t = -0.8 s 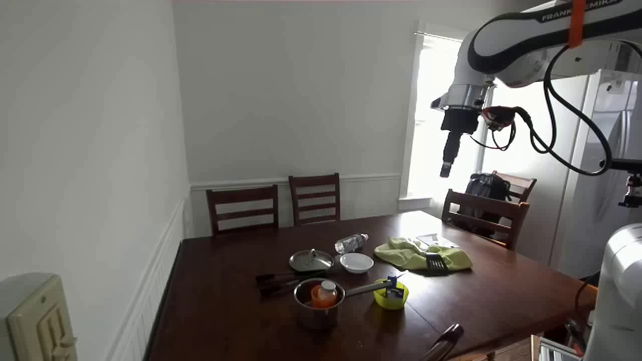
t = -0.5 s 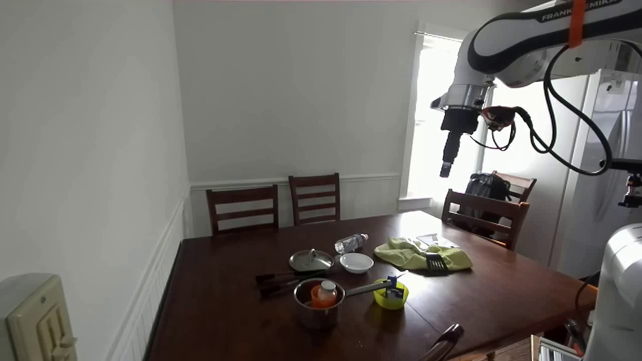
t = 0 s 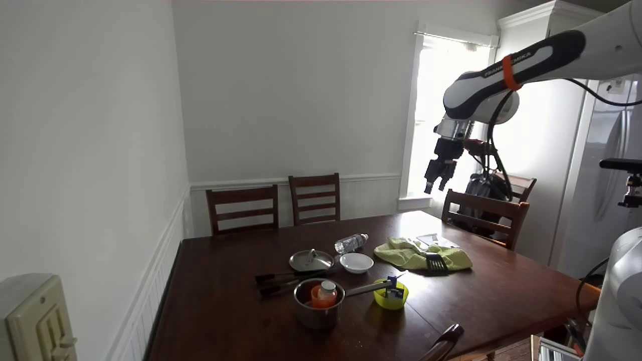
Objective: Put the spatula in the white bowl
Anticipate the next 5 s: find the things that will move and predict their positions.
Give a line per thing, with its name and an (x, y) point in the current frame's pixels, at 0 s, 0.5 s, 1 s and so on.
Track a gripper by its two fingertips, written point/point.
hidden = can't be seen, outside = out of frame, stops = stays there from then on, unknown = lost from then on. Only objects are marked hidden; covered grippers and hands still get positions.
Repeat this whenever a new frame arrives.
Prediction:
black slotted spatula with metal handle: (427, 256) (427, 256) (427, 256) (427, 256) (427, 256) (427, 256) (427, 256) (427, 253) (425, 246) (423, 239) (415, 232)
gripper: (440, 191)/(428, 193) (460, 217)/(442, 221) (462, 221)/(444, 225) (458, 233)/(437, 234) (454, 241)/(432, 242) (448, 243)/(427, 243) (442, 251)/(422, 251) (432, 254)/(416, 253) (426, 256)/(421, 256) (428, 243)/(425, 243) (405, 227)/(402, 227)

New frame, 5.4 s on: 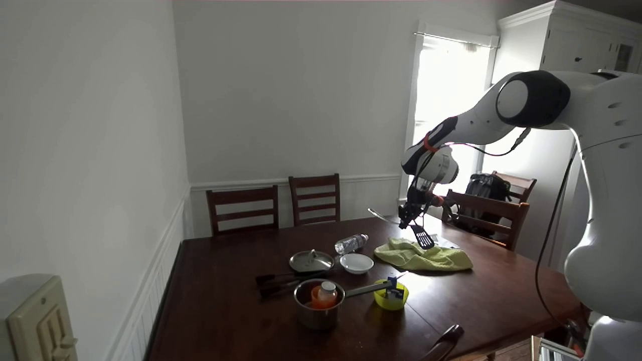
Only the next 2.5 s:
black slotted spatula with metal handle: (405, 228) (370, 222) (353, 228) (343, 238) (340, 247) (338, 256)
gripper: (404, 228)/(402, 228) (370, 223)/(368, 223) (346, 230)/(344, 230) (342, 237)/(340, 237) (339, 247)/(337, 247) (341, 250)/(336, 251)

